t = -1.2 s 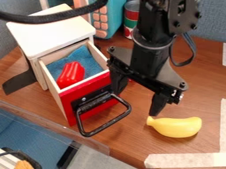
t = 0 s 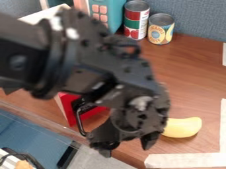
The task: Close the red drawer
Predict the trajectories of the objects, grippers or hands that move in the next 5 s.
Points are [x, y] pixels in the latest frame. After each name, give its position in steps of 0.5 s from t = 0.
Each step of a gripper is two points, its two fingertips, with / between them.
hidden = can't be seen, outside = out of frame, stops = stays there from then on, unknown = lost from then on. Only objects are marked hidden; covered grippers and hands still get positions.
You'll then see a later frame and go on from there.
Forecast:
red drawer with black handle: [79, 83] [79, 83] [79, 83] [79, 83] [75, 79] [71, 74] [67, 66] [63, 58] [60, 53] stops
red toy pepper: hidden hidden hidden [71, 75] [68, 72] [64, 67] [60, 60] hidden hidden hidden hidden
black robot gripper: [108, 157]/[146, 149] [112, 161]/[146, 148] [113, 158]/[144, 141] [112, 146]/[139, 128] [108, 138]/[134, 121] [103, 129]/[129, 113] [95, 119]/[120, 103] [87, 108]/[111, 92] [80, 99]/[103, 84] [79, 100]/[103, 86] [92, 104]/[121, 93]

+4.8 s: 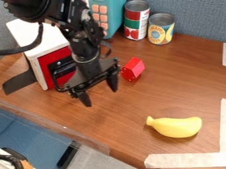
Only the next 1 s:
black robot gripper: [89, 106]/[114, 91] [97, 100]/[130, 96] [92, 90]/[125, 99]

